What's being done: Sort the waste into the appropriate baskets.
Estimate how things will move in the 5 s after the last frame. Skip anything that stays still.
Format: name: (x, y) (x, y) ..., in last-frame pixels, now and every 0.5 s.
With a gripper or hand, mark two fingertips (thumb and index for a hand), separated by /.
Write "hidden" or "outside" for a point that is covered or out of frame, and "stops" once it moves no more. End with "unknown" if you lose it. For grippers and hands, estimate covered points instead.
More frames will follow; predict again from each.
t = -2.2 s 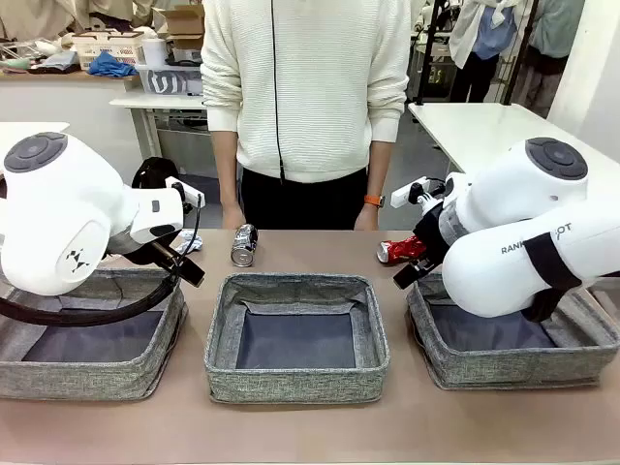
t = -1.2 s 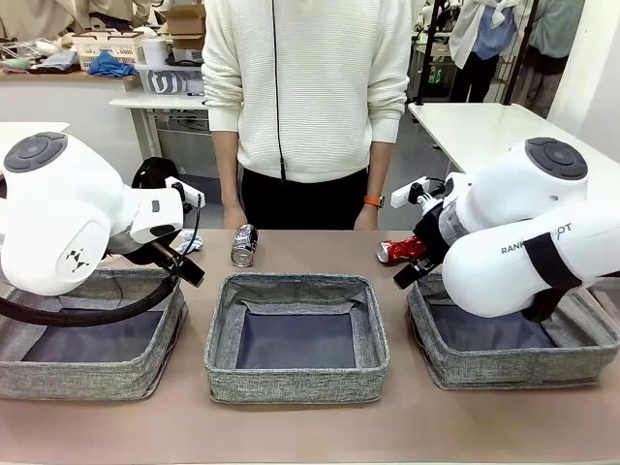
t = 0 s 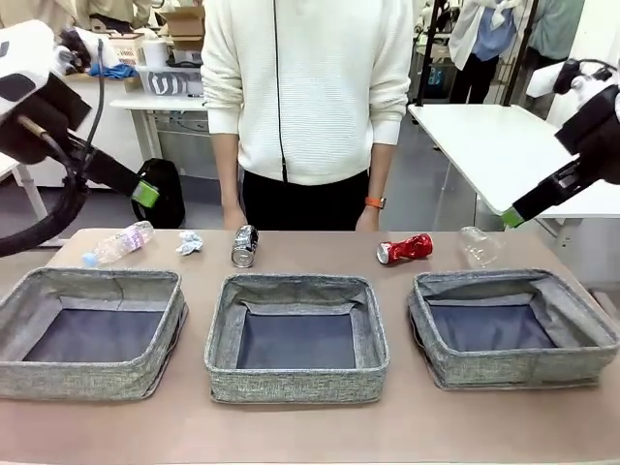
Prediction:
hand on the left: (246, 235)/(239, 250) (246, 234)/(239, 249) (246, 233)/(239, 249) (251, 230)/(243, 242) (261, 218)/(250, 227) (267, 196)/(249, 215) (271, 183)/(248, 208) stops
robot's left gripper: (153, 201)/(120, 180) (56, 200)/(57, 224) outside outside outside outside outside (32, 203)/(14, 243) (231, 206)/(185, 212) (239, 215)/(192, 218) (246, 221)/(203, 222)
robot's right gripper: (547, 195)/(507, 217) (545, 225)/(537, 223) outside (616, 236)/outside outside stops

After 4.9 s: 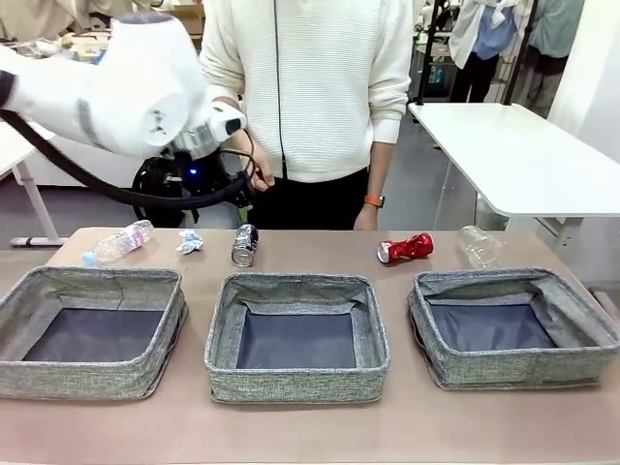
crushed black and silver can: (244, 245) (244, 245) (244, 245) (244, 245) (246, 245) (245, 246) (230, 233) (209, 204) (242, 201) (255, 137) (268, 74)
hand on the left: (272, 184)/(250, 209) (273, 184)/(251, 209) (275, 184)/(254, 210) (275, 184)/(255, 210) (275, 185)/(256, 210) (274, 185)/(255, 211) (268, 192)/(256, 213) (252, 209)/(252, 222) (224, 235)/(216, 249) (226, 234)/(218, 248) (228, 232)/(221, 247)
hand on the right: (354, 233)/(359, 249) (353, 232)/(358, 248) (352, 232)/(358, 248) (352, 232)/(357, 248) (352, 233)/(357, 248) (352, 233)/(357, 249) (351, 234)/(357, 249) (346, 234)/(352, 250) (333, 232)/(339, 248) (336, 232)/(342, 248) (339, 232)/(345, 248)
robot's left gripper: (243, 219)/(199, 219) (261, 241)/(224, 241) (267, 253)/(231, 253) (268, 252)/(232, 252) (255, 260)/(246, 260) (261, 259)/(239, 259) (242, 255)/(219, 256) (229, 211)/(201, 219) (268, 209)/(237, 214) (268, 194)/(237, 201) (300, 99)/(255, 103)

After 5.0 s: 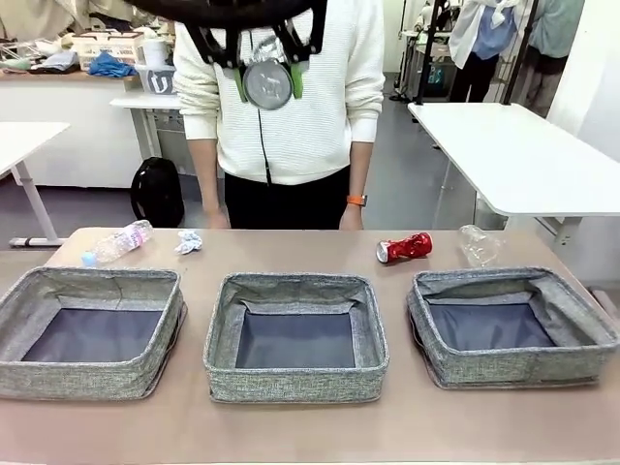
crushed black and silver can: (268, 74) (274, 70) (275, 67) (275, 67) (275, 67) (275, 67) (275, 67) (307, 82) (404, 184) (487, 272) (500, 267)
hand on the left: (228, 232)/(221, 247) (246, 231)/(240, 247) stops
hand on the right: (339, 232)/(345, 248) (351, 233)/(357, 249) (353, 233)/(358, 249) (353, 233)/(358, 249) (372, 217)/(385, 231) (404, 190)/(430, 200) (417, 200)/(456, 219) (420, 209)/(463, 233) stops
robot's left gripper: (300, 99)/(255, 103) (305, 93)/(262, 95) (304, 88)/(261, 90) (304, 88)/(261, 90) (304, 88)/(261, 90) (304, 88)/(261, 90) (304, 88)/(261, 90) (308, 90)/(265, 92) (456, 210)/(416, 213) (530, 298)/(492, 291) (531, 278)/(495, 272)

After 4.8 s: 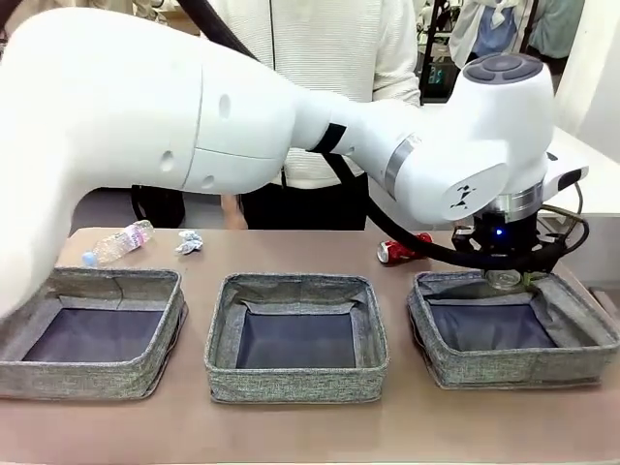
crushed black and silver can: (498, 266) (504, 268) (505, 310) (506, 334) stops
hand on the left: (246, 231)/(239, 246) (246, 231)/(239, 246) (245, 231)/(238, 246) (240, 231)/(232, 246) (227, 232)/(220, 247) (226, 232)/(219, 247) (223, 232)/(216, 247) (247, 231)/(240, 246) stops
hand on the right: (419, 209)/(461, 232) (419, 209)/(460, 232) (413, 207)/(453, 227) (392, 213)/(421, 230) (347, 232)/(353, 246) (341, 232)/(347, 248) (338, 232)/(344, 248) (350, 233)/(356, 249) (351, 231)/(360, 244) (360, 216)/(381, 232) (371, 201)/(401, 223)
robot's left gripper: (529, 281)/(493, 274) (543, 282)/(491, 273) (548, 282)/(486, 271) (524, 260)/(460, 248) (348, 158)/(292, 185) (86, 166)/(63, 219) outside (17, 168)/outside stops

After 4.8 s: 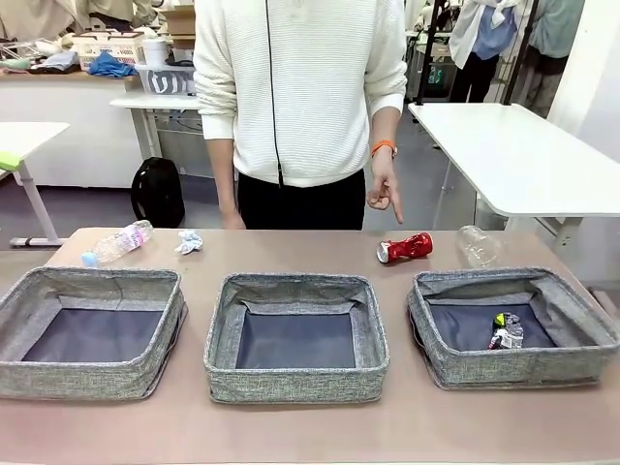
robot's right gripper: outside (618, 237)/outside (467, 245)/(453, 233) (446, 262)/(435, 271) (429, 242)/(425, 265) (416, 221)/(413, 245) (418, 222)/(423, 248) (410, 221)/(421, 247) (402, 231)/(413, 256) (402, 237)/(411, 259) (403, 244)/(411, 259)

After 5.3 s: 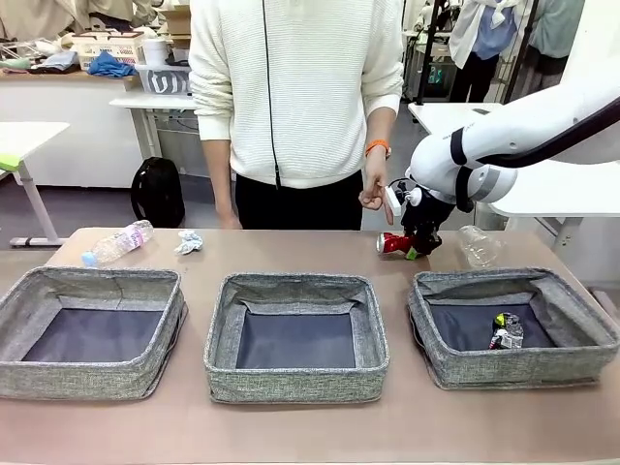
crushed red can: (406, 243) (414, 242) (436, 217) (460, 185) (451, 192) (416, 171) (356, 121) (297, 70) (264, 44) (270, 43) (295, 56)
hand on the left: (241, 232)/(234, 247) (241, 232)/(234, 247) (234, 232)/(226, 247) (224, 232)/(216, 248) (220, 232)/(213, 247) (220, 232)/(213, 247) (237, 232)/(231, 247) (255, 232)/(249, 246) (255, 231)/(249, 246) (246, 231)/(239, 246) (247, 231)/(240, 246)
hand on the right: (362, 201)/(390, 224) (364, 199)/(392, 222) (356, 214)/(375, 233) (343, 233)/(350, 249) (336, 233)/(343, 249) (337, 233)/(344, 249) (351, 234)/(357, 249) (365, 235)/(369, 250) (367, 235)/(371, 250) (353, 234)/(359, 250) (352, 234)/(357, 249)
robot's right gripper: (405, 250)/(407, 255) (405, 248)/(409, 257) (457, 216)/(461, 226) (449, 201)/(446, 207) (449, 205)/(445, 210) (410, 186)/(399, 188) (370, 174)/(352, 178) (291, 84)/(269, 87) (272, 69)/(250, 70) (278, 72)/(256, 73) (321, 95)/(301, 102)

